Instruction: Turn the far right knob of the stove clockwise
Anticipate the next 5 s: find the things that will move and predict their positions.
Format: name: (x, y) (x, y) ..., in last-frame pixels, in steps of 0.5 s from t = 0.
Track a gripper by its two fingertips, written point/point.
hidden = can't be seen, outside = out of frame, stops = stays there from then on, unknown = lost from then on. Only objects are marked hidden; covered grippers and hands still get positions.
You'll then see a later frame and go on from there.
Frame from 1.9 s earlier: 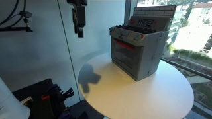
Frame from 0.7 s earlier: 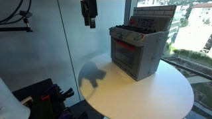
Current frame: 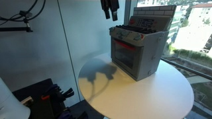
gripper: (115, 21)/(109, 19) (126, 21)/(120, 18) (131, 25)/(128, 20) (130, 26)/(128, 21) (130, 27)/(128, 22) (132, 30)/(130, 24) (136, 33)/(134, 27) (137, 38)/(135, 31) (136, 38)/(135, 30) (137, 37)/(135, 31) (137, 38)/(135, 32)

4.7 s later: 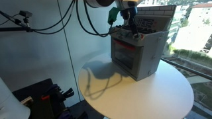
gripper: (137, 38)/(135, 31) (137, 37)/(136, 33) (137, 38)/(136, 34) (137, 37)/(136, 34) (137, 37)/(137, 35) (137, 37)/(137, 35) (137, 37)/(137, 35) (137, 37)/(138, 35) (137, 37)/(138, 35) (137, 37)/(138, 35) (139, 36)/(143, 30)

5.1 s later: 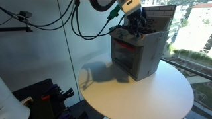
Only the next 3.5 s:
gripper: (138, 36)/(144, 28) (135, 36)/(142, 25) (131, 35)/(136, 24) (127, 35)/(131, 27) (124, 36)/(127, 29) (116, 37)/(118, 32) (105, 36)/(106, 33) (96, 31)/(97, 29)

